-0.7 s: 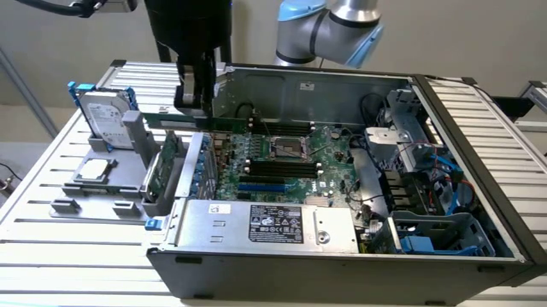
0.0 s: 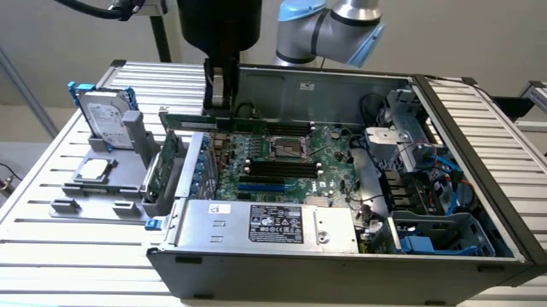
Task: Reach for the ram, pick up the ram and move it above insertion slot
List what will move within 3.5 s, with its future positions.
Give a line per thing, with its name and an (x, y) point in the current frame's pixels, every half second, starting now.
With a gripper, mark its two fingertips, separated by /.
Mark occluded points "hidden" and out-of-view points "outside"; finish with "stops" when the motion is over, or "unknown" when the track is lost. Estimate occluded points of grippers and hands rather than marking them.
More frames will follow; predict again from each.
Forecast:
green RAM stick: (212, 123) (232, 124) (254, 125) (267, 121) (275, 117) (279, 113) stops
gripper: (234, 114)/(234, 116) (250, 114)/(250, 116) (265, 114)/(266, 115) (277, 110)/(278, 112) (284, 104)/(284, 106) (284, 99)/(285, 101) stops

